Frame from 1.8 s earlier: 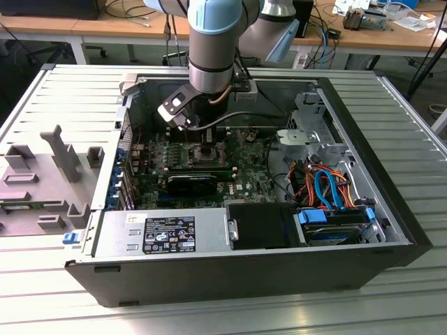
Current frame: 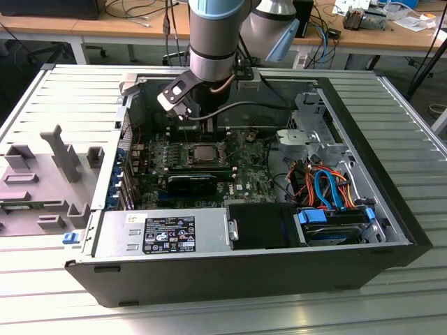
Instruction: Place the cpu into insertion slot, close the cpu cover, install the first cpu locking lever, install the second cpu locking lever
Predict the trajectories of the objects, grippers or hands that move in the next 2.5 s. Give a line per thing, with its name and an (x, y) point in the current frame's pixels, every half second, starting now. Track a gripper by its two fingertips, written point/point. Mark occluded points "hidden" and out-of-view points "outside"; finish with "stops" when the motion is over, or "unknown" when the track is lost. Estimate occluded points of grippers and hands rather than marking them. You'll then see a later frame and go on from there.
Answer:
gripper: (207, 141)/(206, 141) (207, 137)/(207, 137) (207, 134)/(207, 133) (207, 130)/(207, 129) (207, 126)/(207, 126) (207, 124)/(207, 123)

